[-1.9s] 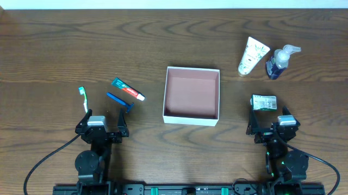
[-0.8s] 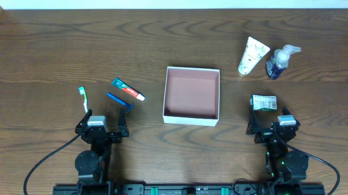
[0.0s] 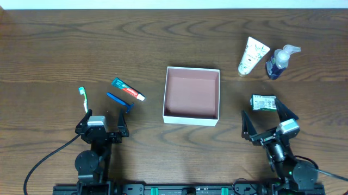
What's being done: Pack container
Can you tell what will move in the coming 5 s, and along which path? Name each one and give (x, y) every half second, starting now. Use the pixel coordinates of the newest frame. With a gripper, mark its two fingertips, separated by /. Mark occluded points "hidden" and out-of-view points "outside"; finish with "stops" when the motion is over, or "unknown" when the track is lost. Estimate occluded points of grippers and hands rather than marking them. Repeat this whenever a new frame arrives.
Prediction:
white lotion tube: (253, 55) (253, 55) (253, 55) (253, 55) (252, 55) (250, 55) (244, 53) (239, 50) (223, 52) (197, 65) (184, 69)
robot's right gripper: (244, 110)/(274, 99) (244, 50)/(275, 35) (252, 43)/(280, 33) (250, 56)/(269, 47) (250, 54)/(264, 47) (254, 48)/(260, 45) (256, 35)/(256, 35) (248, 31)/(248, 31) (232, 40)/(232, 40) (203, 50)/(203, 50) (184, 55)/(184, 55)

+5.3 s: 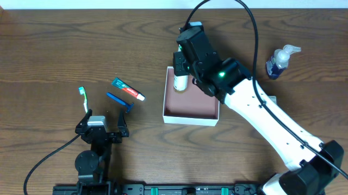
white lotion tube: (181, 69) (179, 67) (176, 67) (174, 71) stops
robot's right gripper: (182, 54)/(182, 54) (179, 53)/(179, 53) (178, 50)/(178, 50) (174, 53)/(174, 53) (169, 53)/(176, 52) (167, 53)/(177, 53) (199, 28)/(227, 30) (292, 29)/(320, 45) (288, 43)/(311, 60) (286, 40)/(307, 56) (284, 48)/(296, 58)

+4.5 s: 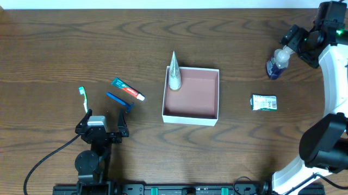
blue pump bottle: (280, 62) (281, 63) (279, 60) (278, 57) (276, 53) (267, 56) (241, 57) (218, 66) (204, 73) (197, 76) (193, 77)
robot's right gripper: (285, 41)/(306, 56) (284, 48)/(296, 57) (287, 50)/(292, 53) (278, 47)/(283, 49) (281, 39)/(287, 41) (272, 42)/(278, 45) (246, 42)/(252, 46) (223, 53)/(229, 57) (209, 59)/(215, 64) (203, 63)/(208, 69) (199, 64)/(203, 69)

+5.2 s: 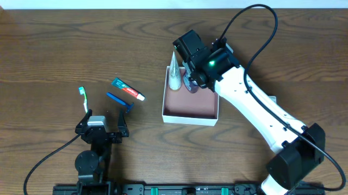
green and white soap pack: (264, 102) (264, 102) (264, 102) (264, 102) (264, 102) (264, 102) (264, 102) (264, 102) (264, 103) (265, 105) (269, 113)
robot's right gripper: (198, 63)/(202, 68) (195, 64)/(199, 69) (190, 64)/(195, 69) (185, 58)/(197, 73) (185, 53)/(202, 69) (259, 61)/(287, 82) (265, 85)/(281, 106) (262, 93)/(273, 114) (263, 93)/(271, 112) (262, 99)/(269, 114) (268, 111)/(275, 123)

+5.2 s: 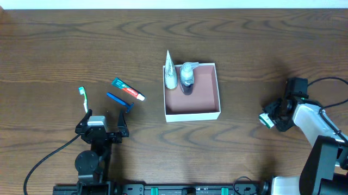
green and white soap pack: (270, 116) (270, 116) (266, 112) (261, 109) (246, 88) (214, 90) (189, 97) (181, 97) (178, 98) (175, 100) (174, 100)
robot's right gripper: (269, 113)/(277, 123) (271, 115)/(276, 120) (265, 111)/(270, 115) (260, 108)/(265, 112) (245, 84)/(249, 86) (209, 92)/(212, 92) (185, 98)/(190, 98) (178, 96)/(184, 96) (177, 98)/(182, 98) (173, 98)/(182, 98) (173, 98)/(181, 99)

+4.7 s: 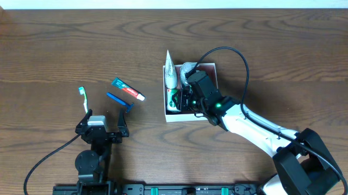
robot's left gripper: (92, 110)/(121, 109) (92, 110)/(121, 109) (92, 110)/(121, 109) (92, 110)/(121, 109) (92, 110)/(121, 109) (101, 111)/(128, 111) (107, 99)/(132, 94) (113, 91)/(135, 81) (96, 115)/(117, 99) (81, 113)/(103, 100) (78, 118)/(99, 106)
robot's right gripper: (173, 98)/(182, 98) (173, 98)/(182, 98) (218, 89)/(231, 90) (293, 78)/(313, 99) (296, 89)/(309, 111) (290, 94)/(303, 115) stops

